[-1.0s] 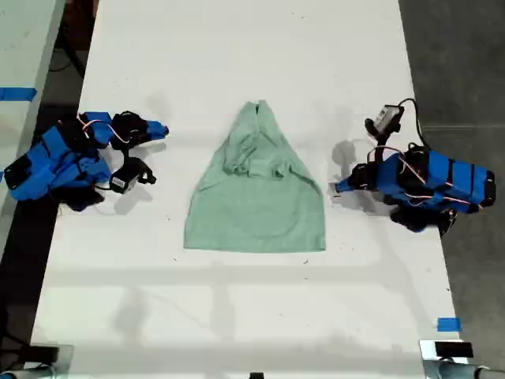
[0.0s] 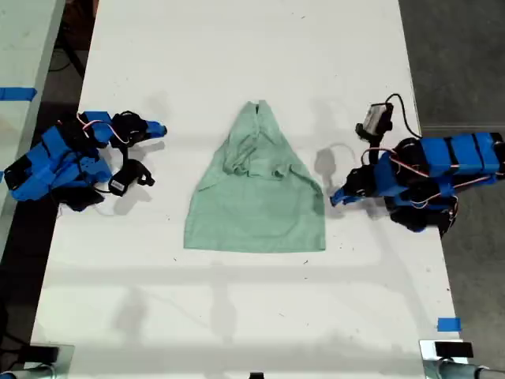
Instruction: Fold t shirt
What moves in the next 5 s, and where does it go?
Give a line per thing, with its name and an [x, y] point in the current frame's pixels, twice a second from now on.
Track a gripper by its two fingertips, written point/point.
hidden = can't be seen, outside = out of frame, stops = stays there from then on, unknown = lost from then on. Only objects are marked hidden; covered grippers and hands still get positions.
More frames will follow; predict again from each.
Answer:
robot's right gripper: [343, 200]/[337, 199] [336, 211]/[320, 210] [335, 210]/[321, 208] [322, 210]/[321, 210] [310, 207]/[308, 207] [277, 208]/[276, 208] [273, 209]/[255, 213] [318, 193]/[306, 194] [339, 205]/[334, 205] [338, 195]/[337, 195] [338, 188]/[337, 188]

